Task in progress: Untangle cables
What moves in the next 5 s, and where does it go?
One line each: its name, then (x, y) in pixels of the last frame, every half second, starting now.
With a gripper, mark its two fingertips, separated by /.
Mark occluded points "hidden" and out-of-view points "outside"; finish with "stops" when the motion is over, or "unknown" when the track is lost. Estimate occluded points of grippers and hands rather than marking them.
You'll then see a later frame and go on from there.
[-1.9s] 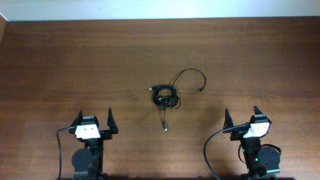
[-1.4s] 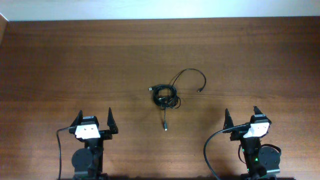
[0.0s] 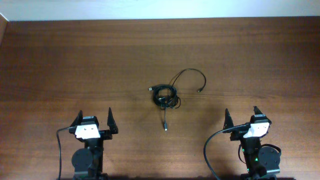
tangled black cable bundle: (169, 95) (169, 95) (169, 95) (169, 95) (169, 95) (169, 95) (169, 95) (169, 95) (167, 100) (163, 108) (161, 109)
robot's left gripper: (82, 111)/(109, 108) (82, 111)/(109, 108) (82, 110)/(109, 107) (88, 104)/(116, 106) (78, 90)/(109, 93) (103, 96)/(127, 98) (129, 89)/(148, 90) (145, 93)/(158, 91) (156, 98)/(156, 98) (151, 96)/(151, 96) (141, 110)/(141, 110)

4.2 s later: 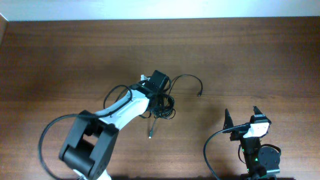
tangled black cable bundle: (166, 104) (161, 110) (165, 103) (175, 103) (178, 111) (171, 95) (198, 99) (204, 97) (183, 101) (162, 105) (162, 101)
robot's left gripper: (152, 104)/(152, 104) (149, 102)/(149, 102) (151, 97)/(151, 97) (155, 98)/(155, 98) (162, 109)/(163, 109) (147, 94)/(147, 94) (186, 95)/(186, 95) (194, 83)/(194, 83) (169, 88)/(169, 88) (135, 87)/(159, 90) (150, 99)/(154, 103)
robot's right gripper: (227, 110)/(254, 107) (227, 110)/(254, 107) (227, 110)/(254, 107) (227, 110)/(254, 107) (227, 110)/(254, 107) (225, 108)/(225, 114) (203, 114)/(205, 117) (203, 110)/(203, 110) (197, 119)/(197, 119) (193, 114)/(195, 118) (194, 113)/(196, 118)

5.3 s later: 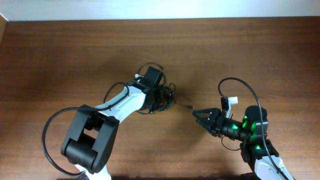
tangled black cable bundle: (162, 98) (177, 97) (180, 102) (179, 109) (183, 111) (192, 113) (180, 95) (167, 106) stops
robot's left gripper: (152, 102)/(152, 102) (161, 98)/(161, 98) (168, 102)/(168, 102) (166, 104)/(166, 104) (172, 102)/(172, 102) (181, 109)/(181, 109) (164, 89)/(164, 89) (152, 97)/(176, 99) (140, 88)/(165, 90) (145, 86)/(159, 94) (150, 91)/(159, 96)
robot's right gripper: (194, 113)/(197, 119) (194, 117)/(197, 124) (198, 115)/(199, 118) (199, 111)/(202, 114) (196, 110)/(197, 115) (208, 87)/(208, 87) (185, 111)/(185, 111) (185, 121)/(198, 127) (190, 122)/(205, 130) stops

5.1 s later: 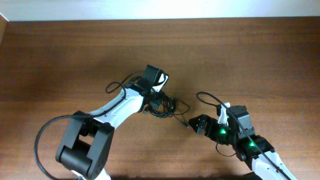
tangled black cable bundle: (166, 107) (168, 104) (177, 109) (183, 112) (184, 113) (182, 117) (182, 119) (182, 121) (182, 123) (181, 121) (176, 106)
robot's left gripper: (151, 93)/(158, 97) (154, 99)/(154, 99) (171, 104)/(171, 104) (182, 98)/(182, 98) (179, 92)/(183, 95) (170, 96)/(177, 102) (166, 103)/(171, 108) (173, 105)/(178, 110) (178, 111)/(178, 111) (178, 113)/(178, 113) (173, 96)/(173, 96)
robot's right gripper: (190, 122)/(205, 129) (189, 119)/(204, 126) (187, 111)/(200, 106) (190, 113)/(191, 113) (190, 119)/(191, 119) (189, 121)/(189, 121) (189, 122)/(189, 122) (189, 123)/(189, 123) (189, 124)/(189, 124) (189, 124)/(189, 125) (180, 106)/(180, 106)

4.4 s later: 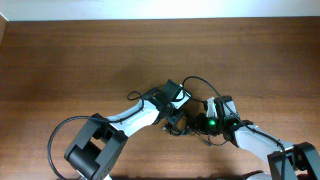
tangled black cable bundle: (182, 124) (177, 109) (169, 97) (155, 93) (152, 96) (154, 98) (164, 102) (167, 109) (167, 106) (167, 102) (167, 93)
robot's left gripper: (178, 113)/(178, 113) (172, 97)/(172, 97) (149, 82)/(149, 82) (147, 82)/(152, 82) (135, 84)/(154, 87) (140, 97)/(143, 99) (164, 100)/(164, 100) (171, 105)/(171, 105) (170, 105)/(170, 105) (171, 103)/(171, 103) (151, 91)/(151, 91)
robot's right gripper: (189, 124)/(189, 124) (179, 107)/(179, 107) (190, 110)/(190, 110) (188, 114)/(196, 114) (188, 115)/(198, 115) (189, 114)/(200, 115) (188, 108)/(194, 112) (178, 106)/(183, 112) (176, 89)/(183, 103) (180, 100)/(181, 102) (178, 91)/(178, 91)

